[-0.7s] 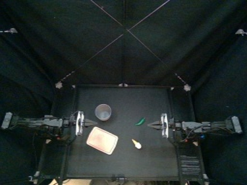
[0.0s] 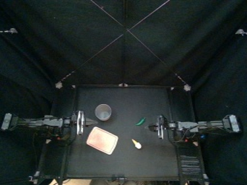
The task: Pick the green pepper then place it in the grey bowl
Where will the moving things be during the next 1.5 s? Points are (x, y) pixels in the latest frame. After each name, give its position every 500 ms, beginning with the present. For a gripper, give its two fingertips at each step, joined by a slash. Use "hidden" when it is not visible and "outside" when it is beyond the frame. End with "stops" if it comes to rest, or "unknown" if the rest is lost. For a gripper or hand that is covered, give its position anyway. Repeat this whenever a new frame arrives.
right gripper: (144, 127)/(144, 128) (145, 121)/(145, 127) (142, 119)/(142, 126) (140, 118)/(140, 126)

